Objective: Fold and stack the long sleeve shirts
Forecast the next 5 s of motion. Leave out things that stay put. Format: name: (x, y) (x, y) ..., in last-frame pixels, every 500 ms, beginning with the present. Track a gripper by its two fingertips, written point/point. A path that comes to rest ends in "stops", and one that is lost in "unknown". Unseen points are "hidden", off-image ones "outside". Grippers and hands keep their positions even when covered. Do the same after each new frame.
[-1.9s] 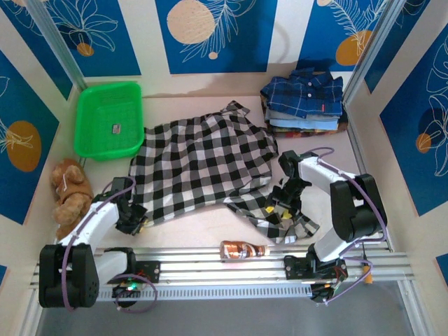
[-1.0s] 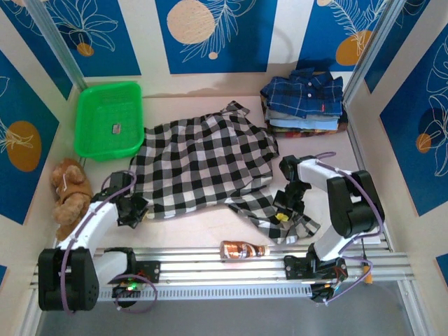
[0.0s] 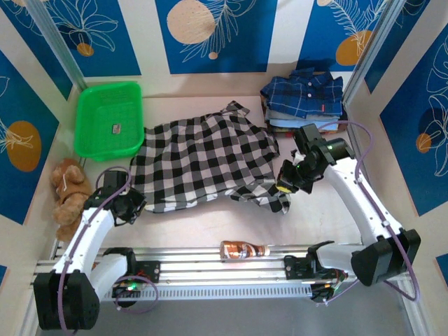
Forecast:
black and white checkered shirt: (206, 162) (205, 160) (207, 158) stops
robot's left gripper: (143, 206)/(143, 205) (138, 204)/(138, 203) (137, 199)/(137, 198) (136, 191)/(136, 191) (136, 189)/(136, 189) (136, 188)/(136, 187) (136, 184)/(136, 184) (123, 189)/(136, 174) (130, 180)/(146, 163) (168, 186)/(176, 180) (150, 193)/(159, 188)
robot's right gripper: (280, 188)/(281, 188) (276, 163)/(276, 163) (270, 150)/(270, 150) (268, 140)/(268, 140) (265, 143)/(266, 143) (262, 139)/(262, 139) (260, 139)/(260, 139) (255, 136)/(256, 136) (236, 124)/(248, 125) (238, 181)/(242, 182) (246, 175)/(250, 176)

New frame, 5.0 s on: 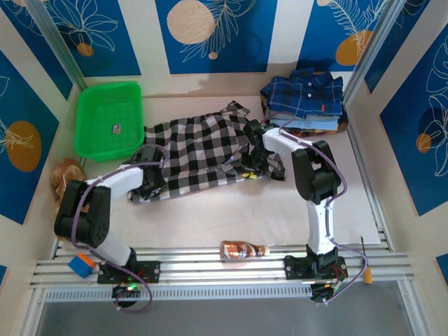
black and white checkered shirt: (207, 154) (215, 164) (227, 178) (227, 178) (225, 178) (222, 178) (221, 179) (223, 182) stops
robot's left gripper: (150, 194)/(159, 188) (146, 207)/(156, 200) (148, 200)/(166, 188) (190, 175)/(211, 171) (198, 179)/(219, 177) (196, 185)/(217, 183) (193, 196)/(214, 192) (176, 207)/(197, 202) (180, 204)/(201, 199) (179, 205)/(200, 201) (184, 199)/(205, 195)
robot's right gripper: (246, 175)/(250, 176) (256, 190)/(261, 191) (270, 194)/(287, 198) (302, 197)/(317, 208) (290, 203)/(302, 214) (297, 191)/(298, 191) (301, 186)/(301, 186) (301, 208)/(309, 214) (301, 212)/(310, 218) (310, 187)/(310, 187) (282, 129)/(282, 129)

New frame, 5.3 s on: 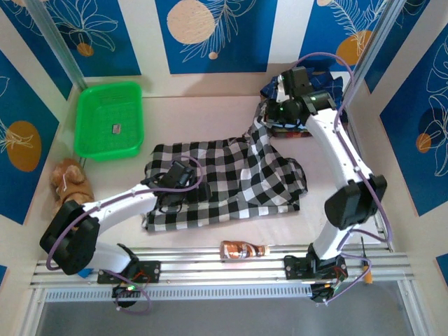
robot's left gripper: (186, 197)/(207, 193) (191, 193)/(211, 189) (197, 185)/(217, 180) (187, 180)/(209, 172) (210, 161)/(231, 164) (219, 170)/(235, 176) (221, 168)/(226, 171) (227, 157)/(227, 158) (223, 167)/(223, 167) (208, 197)/(208, 197) (187, 206)/(187, 206)
robot's right gripper: (268, 116)/(269, 116) (256, 133)/(256, 133) (248, 143)/(249, 143) (236, 165)/(252, 145) (256, 170)/(277, 169) (262, 188)/(278, 192) (265, 195)/(278, 199) (269, 197)/(281, 201) (272, 196)/(284, 201) (283, 184)/(295, 189) (259, 176)/(271, 178)

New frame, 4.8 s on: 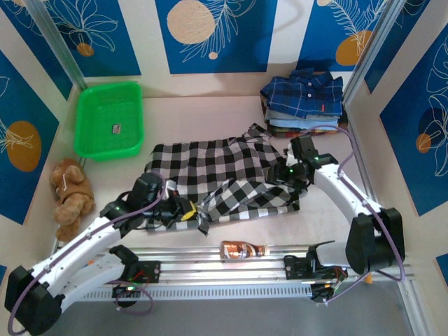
black and white checkered shirt: (223, 183) (223, 183) (223, 183) (223, 183) (223, 183) (224, 184) (228, 187) (232, 189) (232, 191) (227, 192) (223, 194)
robot's left gripper: (195, 210)/(195, 210) (179, 208)/(180, 207) (170, 207)/(170, 207) (164, 203)/(164, 203) (143, 198)/(159, 191) (172, 201)/(188, 194) (158, 231)/(175, 223) (177, 179)/(196, 170) (195, 190)/(213, 183) (181, 205)/(200, 198) (179, 206)/(198, 200)
robot's right gripper: (271, 178)/(283, 182) (248, 180)/(260, 180) (247, 193)/(258, 192) (248, 194)/(259, 193) (248, 194)/(258, 194) (252, 196)/(265, 195) (264, 209)/(278, 209) (271, 161)/(290, 167) (267, 141)/(281, 144) (255, 141)/(269, 143) (249, 141)/(262, 142)

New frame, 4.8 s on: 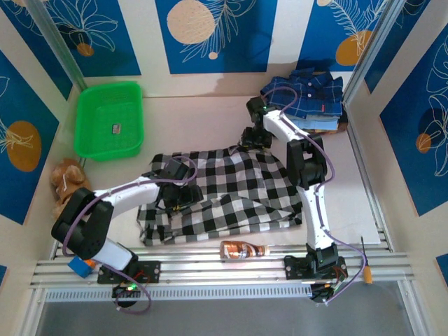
robot's left gripper: (179, 206)/(198, 200) (179, 206)/(198, 201) (179, 206)/(198, 201) (179, 207)/(198, 202) (179, 207)/(198, 202) (172, 208)/(193, 203) (151, 180)/(173, 170) (141, 170)/(163, 163) (141, 166)/(163, 159) stops
robot's right gripper: (249, 145)/(262, 147) (249, 139)/(260, 140) (247, 127)/(247, 127) (246, 88)/(247, 88) (248, 74)/(249, 74) (240, 64)/(243, 66) (231, 91)/(245, 98) (248, 131)/(261, 133) (249, 131)/(259, 132) (246, 132)/(255, 132) (249, 133)/(249, 133)

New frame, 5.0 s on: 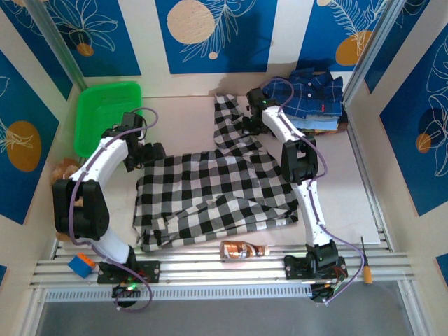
black and white checkered shirt: (221, 190) (225, 184) (227, 182) stops
robot's left gripper: (139, 166)/(160, 158) (142, 163)/(163, 156) (156, 151)/(174, 146) (156, 153)/(171, 150) (155, 152)/(169, 149) (160, 153)/(169, 150) (156, 152)/(169, 149) (157, 147)/(169, 143) (160, 150)/(166, 148) (162, 150)/(163, 150) (158, 149)/(158, 149)
robot's right gripper: (249, 133)/(250, 133) (262, 126)/(263, 126) (264, 125)/(264, 125) (262, 126)/(263, 126) (261, 129)/(261, 129) (261, 130)/(261, 130) (261, 129)/(261, 129) (261, 129)/(261, 129) (261, 129)/(261, 129) (261, 123)/(261, 123) (263, 121)/(264, 121)

